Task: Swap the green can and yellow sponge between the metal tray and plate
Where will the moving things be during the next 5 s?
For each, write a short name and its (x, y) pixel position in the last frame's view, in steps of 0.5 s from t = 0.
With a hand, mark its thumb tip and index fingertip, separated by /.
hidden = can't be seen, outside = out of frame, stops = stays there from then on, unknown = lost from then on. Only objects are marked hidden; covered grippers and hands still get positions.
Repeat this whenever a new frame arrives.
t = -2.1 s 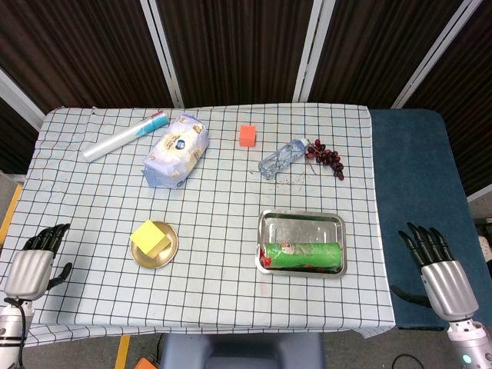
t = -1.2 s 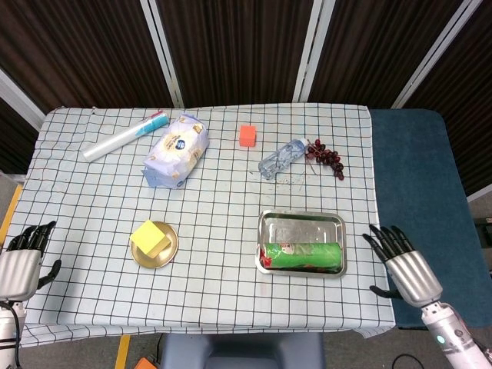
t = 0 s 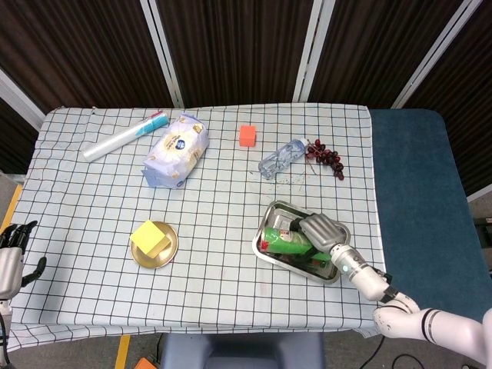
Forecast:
green can: (298, 245) (264, 220) (233, 208) (221, 209) (217, 214) stops
left robot hand: (44, 258)/(36, 222) (46, 260)/(39, 224) (43, 260)/(37, 226) (44, 261)/(38, 227) (50, 262)/(45, 227) (78, 263)/(78, 228) (110, 261)/(113, 222) (139, 256)/(144, 217) (147, 253)/(155, 214) (155, 254)/(164, 216) (161, 254)/(171, 217)
right robot hand: (298, 259)/(291, 226) (263, 234)/(258, 202) (231, 222)/(227, 191) (229, 227)/(219, 191) (243, 236)/(222, 194) (354, 264)/(347, 213) (407, 263)/(432, 218) (401, 271)/(425, 224) (401, 270)/(423, 223) (400, 271)/(421, 223) (398, 271)/(419, 223)

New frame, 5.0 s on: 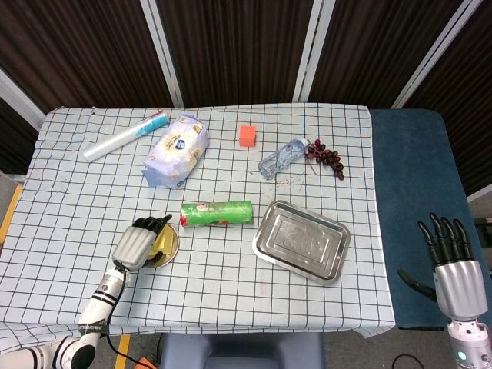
green can: (216, 214) (216, 214) (216, 214) (216, 214) (216, 214) (216, 214) (216, 214) (215, 212) (211, 206) (161, 221) (150, 233)
yellow sponge: (157, 240) (160, 240) (199, 257) (209, 260) stops
left robot hand: (161, 254)/(171, 217) (165, 253)/(171, 222) (203, 271)/(213, 241) (209, 276)/(224, 244) (200, 262)/(217, 227) (194, 232)/(208, 196) (208, 228)/(224, 194) (205, 227)/(219, 195) (199, 222)/(210, 191) (146, 242)/(157, 208) (138, 254)/(146, 221)
right robot hand: (398, 271)/(419, 223) (398, 271)/(418, 223) (400, 277)/(423, 228) (400, 278)/(423, 228) (399, 278)/(422, 228) (398, 280)/(420, 230) (397, 282)/(417, 231) (396, 283)/(416, 232) stops

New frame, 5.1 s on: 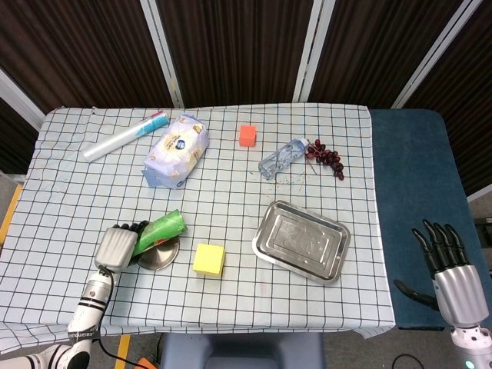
green can: (151, 234) (141, 232) (137, 234) stops
left robot hand: (139, 256)/(147, 223) (129, 251)/(136, 215) (102, 256)/(102, 216) (62, 263)/(56, 225) (53, 266)/(46, 227) (59, 270)/(54, 230) (63, 272)/(59, 232) (65, 273)/(63, 234) (68, 274)/(67, 235) stops
right robot hand: (395, 281)/(414, 230) (395, 282)/(413, 230) (387, 283)/(401, 231) (345, 288)/(341, 236) (284, 297)/(265, 248) (244, 291)/(224, 244) (224, 284)/(206, 241) (220, 274)/(209, 241) (216, 271)/(208, 239) (212, 272)/(202, 238) (215, 270)/(204, 236)

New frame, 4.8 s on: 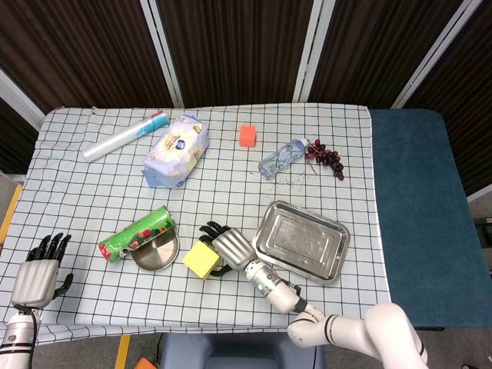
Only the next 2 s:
yellow sponge: (201, 260) (237, 252) (311, 241) (327, 248) (326, 251)
left robot hand: (71, 275)/(70, 236) (69, 274)/(67, 235) (64, 272)/(61, 233) (68, 274)/(67, 235) (60, 271)/(55, 231)
right robot hand: (211, 273)/(201, 238) (246, 266)/(237, 230) (320, 257)/(315, 218) (340, 268)/(327, 221) (366, 257)/(367, 205)

